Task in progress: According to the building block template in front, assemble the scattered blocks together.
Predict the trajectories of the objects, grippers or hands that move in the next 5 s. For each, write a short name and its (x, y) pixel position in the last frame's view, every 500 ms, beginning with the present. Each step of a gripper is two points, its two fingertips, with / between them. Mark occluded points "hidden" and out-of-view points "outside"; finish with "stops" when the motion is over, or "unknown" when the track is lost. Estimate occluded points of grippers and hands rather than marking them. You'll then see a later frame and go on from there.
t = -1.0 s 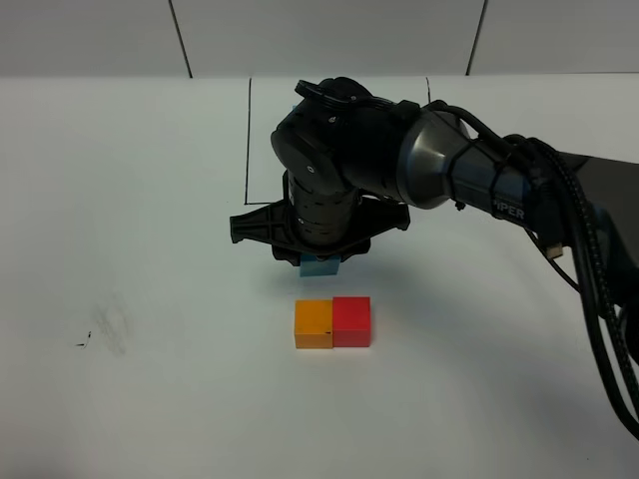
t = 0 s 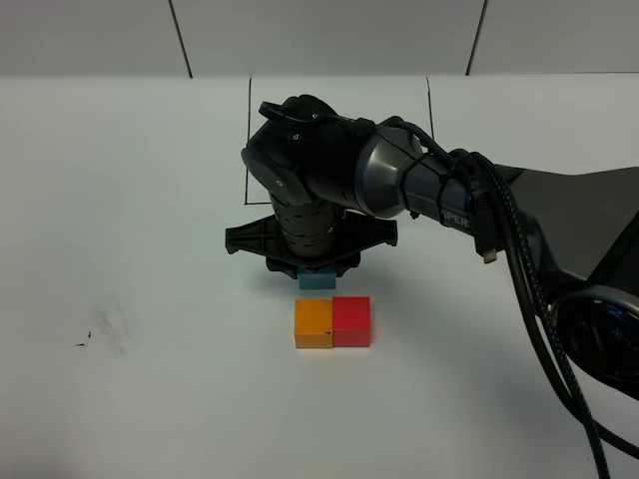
blue block: (316, 266) (319, 275) (315, 287) stops
black robot gripper: (296, 274)/(338, 272) (297, 283)/(340, 281) (293, 295)/(336, 293) (292, 300)/(335, 297) (292, 300)/(334, 297) (288, 299)/(338, 296) (278, 295)/(353, 291) outside outside outside outside

